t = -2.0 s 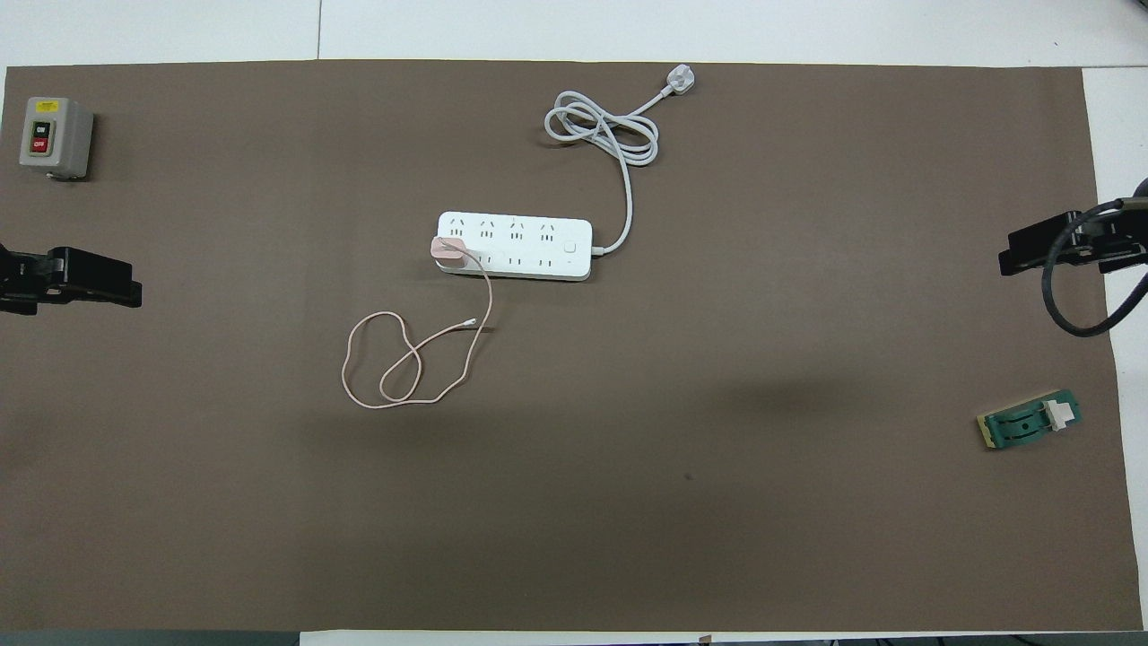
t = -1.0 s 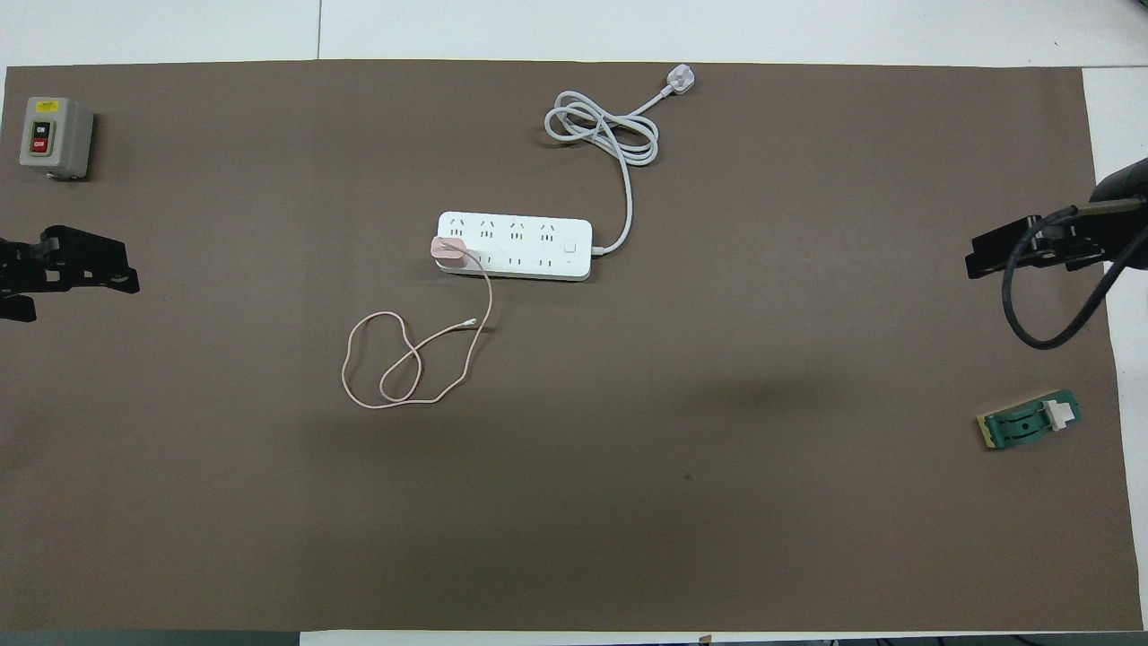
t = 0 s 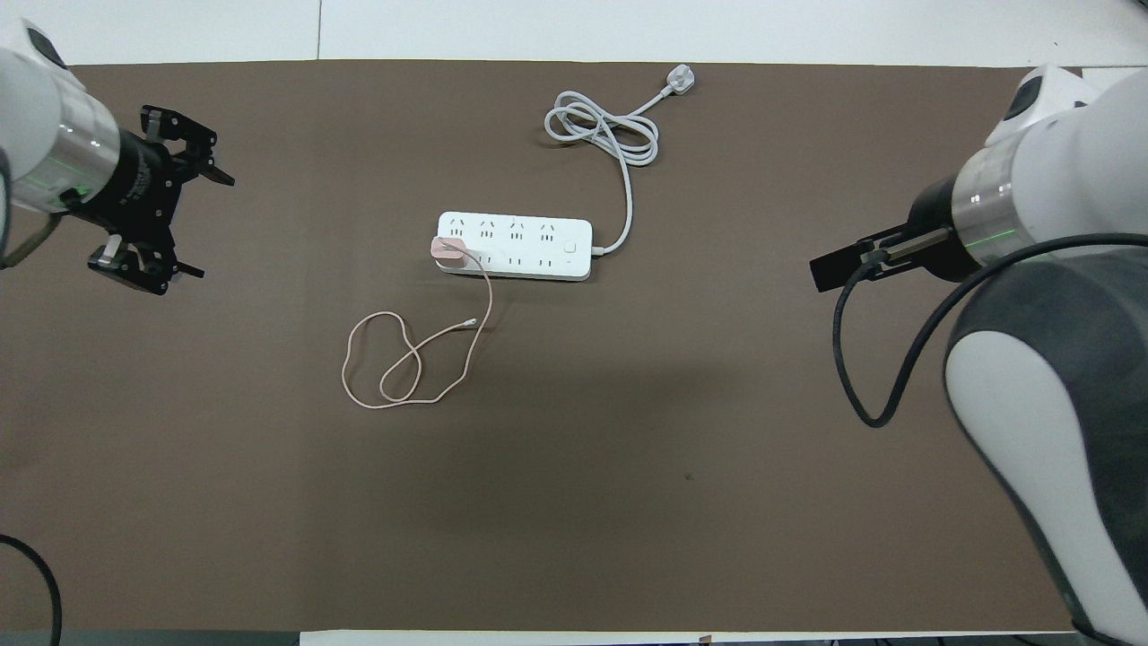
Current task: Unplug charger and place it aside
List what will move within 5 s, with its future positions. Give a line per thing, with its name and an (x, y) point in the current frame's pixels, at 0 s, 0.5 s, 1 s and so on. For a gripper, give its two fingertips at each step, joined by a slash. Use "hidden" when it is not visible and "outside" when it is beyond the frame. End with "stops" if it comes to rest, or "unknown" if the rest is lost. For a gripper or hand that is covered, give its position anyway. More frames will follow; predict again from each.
robot's left gripper: (214, 185)/(186, 271) (322, 194)/(310, 272) (381, 178)/(373, 255) (410, 187)/(401, 260) (435, 194)/(424, 264) (438, 199)/(424, 267) (440, 201)/(426, 268) (441, 201)/(428, 268) (439, 202)/(427, 267) (434, 203)/(422, 266) (441, 207)/(433, 271)
robot's right gripper: (905, 248)/(821, 275) (833, 253)/(754, 269) (722, 269)/(659, 226) (628, 284)/(594, 213) (608, 296)/(584, 222) (634, 275)/(577, 237) (640, 231)/(579, 253) (632, 223)/(597, 279) (605, 236)/(590, 299) (581, 232)/(580, 294) (578, 226)/(580, 288)

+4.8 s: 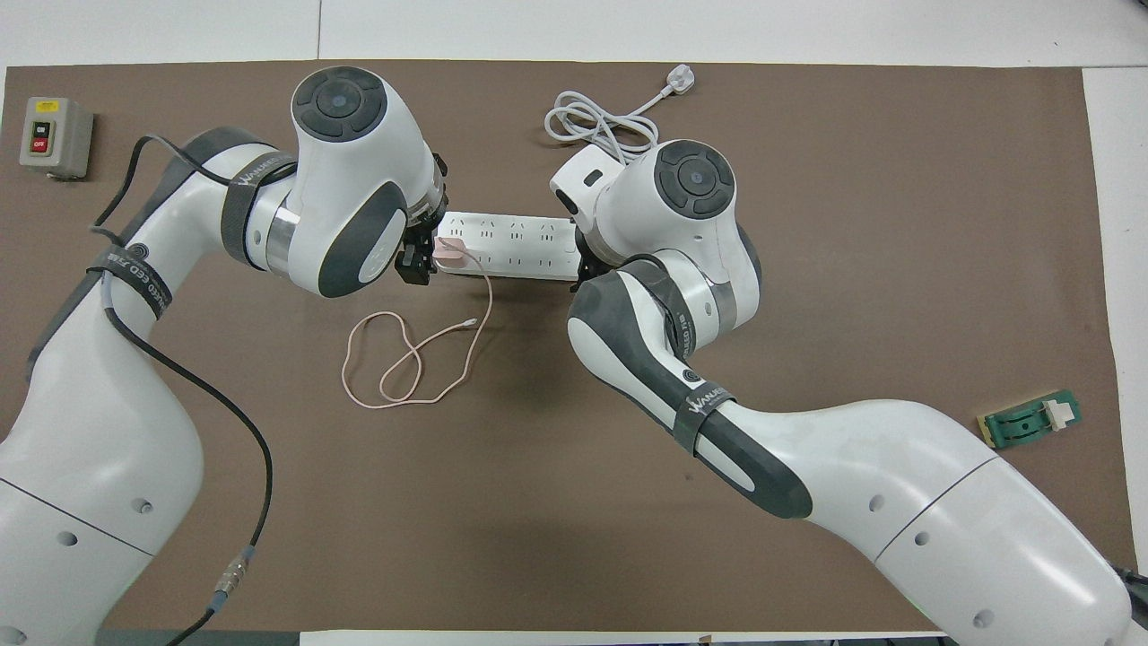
pink charger with cable: (448, 248) (448, 248) (448, 248) (448, 248) (448, 248) (448, 248) (448, 248) (448, 248) (448, 248) (442, 248) (399, 231)
robot's left gripper: (434, 203)/(425, 267) (449, 216)/(441, 279) (452, 224)/(444, 286) (453, 223)/(445, 285) (451, 221)/(443, 283) (450, 221)/(443, 282) (450, 225)/(443, 279) (449, 243)/(446, 264) (449, 243)/(447, 264) (448, 242)/(445, 262) (351, 205)/(345, 236)

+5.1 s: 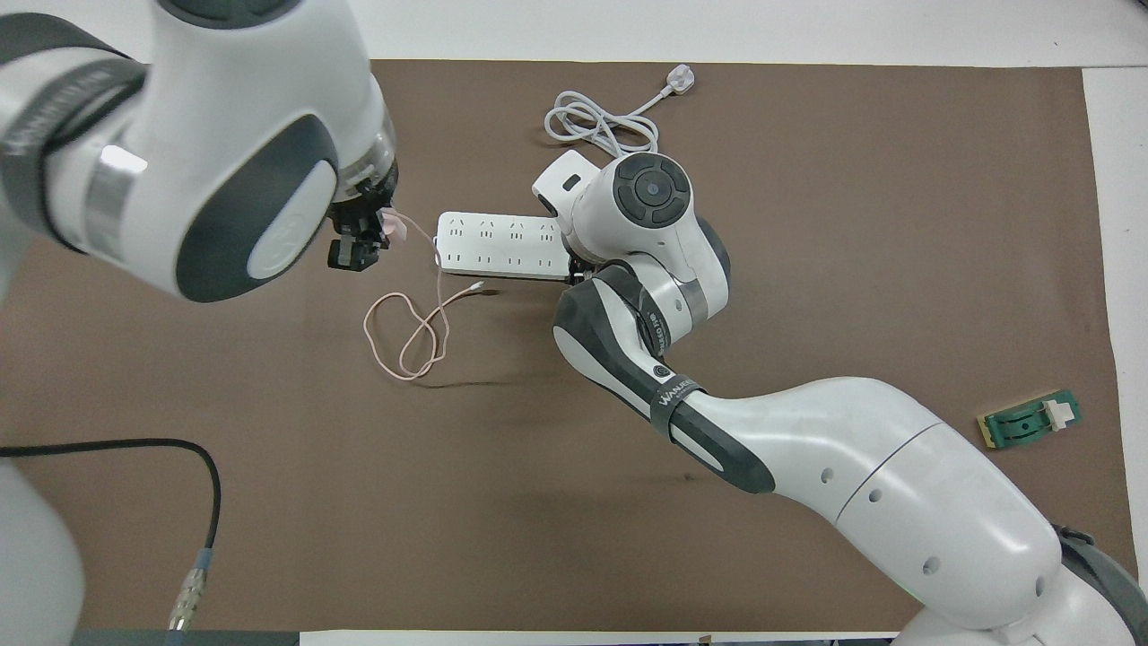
pink charger with cable: (387, 226) (225, 189) (139, 177) (110, 181) (149, 230) (179, 309) (214, 347) (226, 343) (228, 343) (242, 353) (239, 364)
robot's left gripper: (337, 202)/(330, 234) (242, 193)/(218, 216) (130, 172)/(99, 183) (106, 181)/(89, 189) (156, 237)/(150, 243) (179, 320)/(178, 321) (212, 354)/(211, 352) (230, 348)/(228, 345) (220, 348)/(218, 345) (207, 352)/(204, 345) (174, 337)/(169, 329)
robot's right gripper: (570, 220)/(571, 276) (568, 218)/(570, 278) (580, 214)/(581, 276) (653, 201)/(652, 269) (801, 167)/(771, 237) (932, 209)/(866, 262) (1012, 247)/(924, 278) (1023, 273)/(927, 284) (1035, 272)/(941, 272) (1043, 273)/(946, 275) (1045, 275)/(947, 276)

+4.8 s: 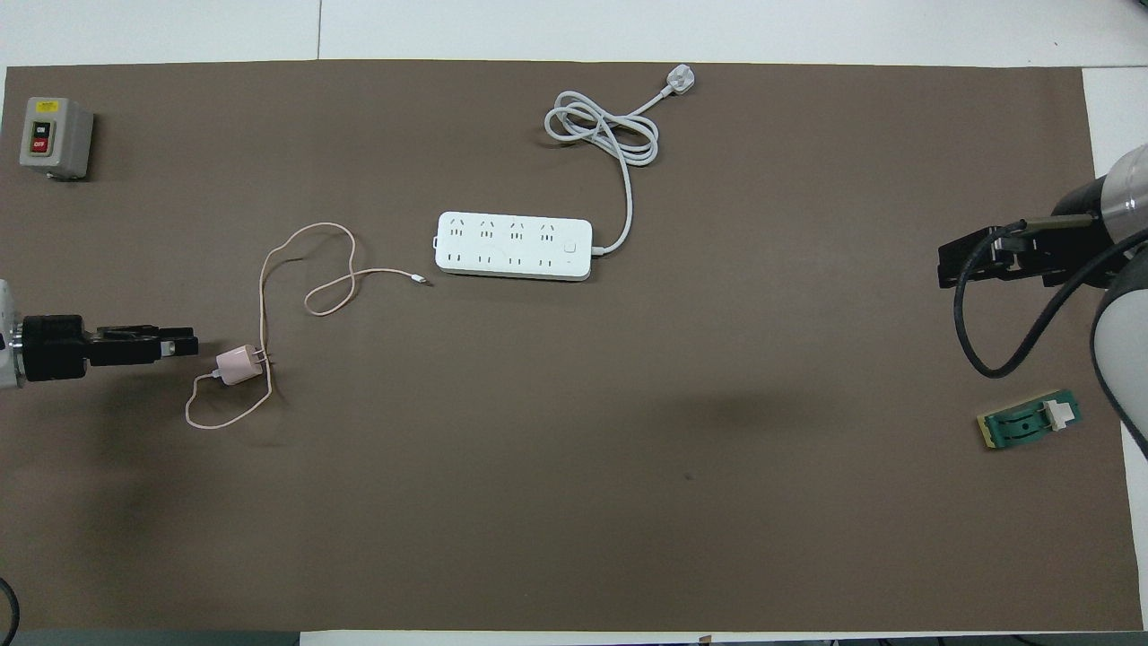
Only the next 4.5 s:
robot's left gripper: (189, 347)/(184, 338) (103, 302)/(93, 309) (44, 233)/outside outside outside outside (73, 299)/outside (99, 252)/outside (96, 249)/outside (85, 260)/outside
robot's right gripper: (1043, 275)/(945, 276) (1046, 275)/(949, 275) (1084, 275)/(987, 272) outside/(1054, 276) stops

